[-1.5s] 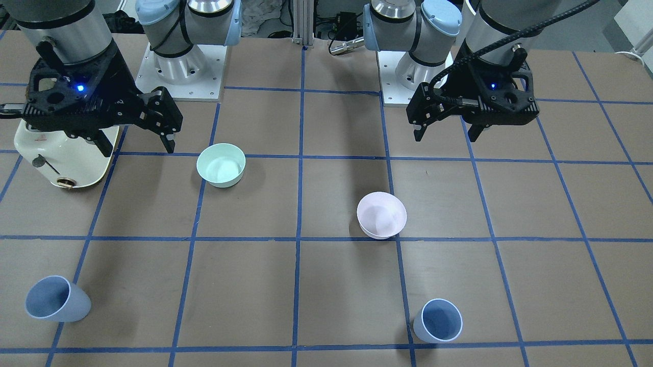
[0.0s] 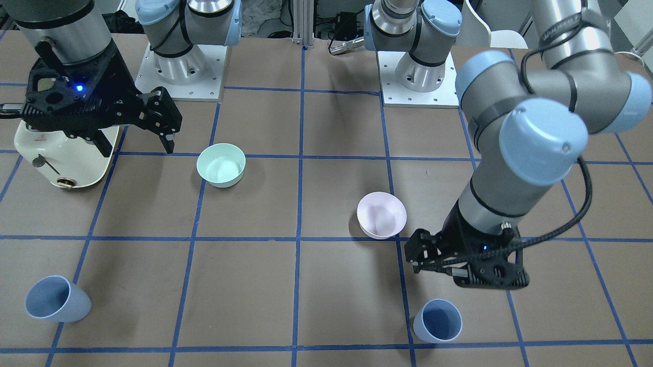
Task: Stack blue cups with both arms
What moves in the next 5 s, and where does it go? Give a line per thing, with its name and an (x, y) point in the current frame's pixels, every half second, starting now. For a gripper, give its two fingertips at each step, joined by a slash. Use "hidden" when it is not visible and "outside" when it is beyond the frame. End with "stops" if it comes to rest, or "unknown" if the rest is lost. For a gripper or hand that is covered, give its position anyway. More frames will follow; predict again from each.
blue cup: (438, 321) (438, 321) (438, 321) (438, 321) (384, 283) (330, 245) (302, 219) (302, 207) (302, 195) stops
blue cup: (58, 299) (58, 299) (58, 299) (58, 299) (58, 299) (58, 299) (58, 297) (56, 293) (57, 287) (140, 240) (223, 192)
robot's left gripper: (466, 269)/(417, 267) (451, 315)/(407, 312) (434, 318)/(413, 316) (424, 314)/(422, 314) (370, 286)/(368, 286) (296, 241)/(294, 241) (288, 204)/(286, 204) (291, 196)/(288, 196) (316, 201)/(280, 202) (389, 187)/(341, 186) (440, 145)/(389, 142)
robot's right gripper: (169, 150)/(112, 153) (160, 153)/(103, 155) (108, 179)/(53, 177) (36, 254)/outside (28, 293)/outside (44, 297)/outside (46, 298)/(25, 299) (24, 300)/(22, 300) (33, 287)/(30, 288) (111, 239)/(108, 240) (208, 178)/(206, 178)

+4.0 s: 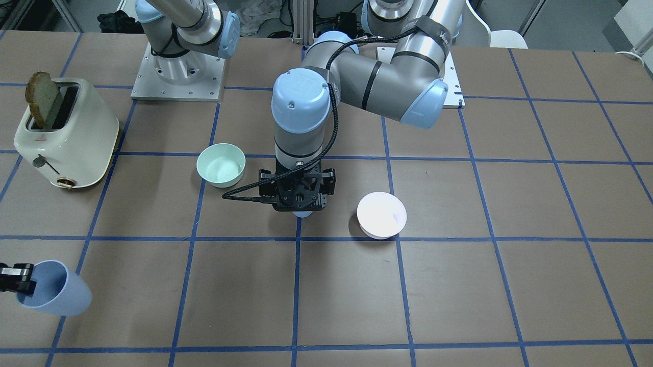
blue cup: (55, 288) (138, 241) (221, 193) (269, 171) (285, 173) (300, 175) (302, 178) stops
robot's left gripper: (315, 200)/(279, 201) (387, 188)/(339, 187) (440, 145)/(389, 142) (452, 152)/(401, 150) (457, 146)/(406, 144) (458, 144)/(407, 142) stops
robot's right gripper: (31, 288)/(29, 288) (108, 241)/(106, 241) (206, 179)/(204, 179) (268, 161)/(266, 160) (278, 165)/(276, 165) (282, 167)/(280, 166) (283, 167)/(281, 167) (282, 170)/(279, 169) (274, 184)/(248, 181) (182, 193)/(144, 191) (150, 161)/(92, 158)

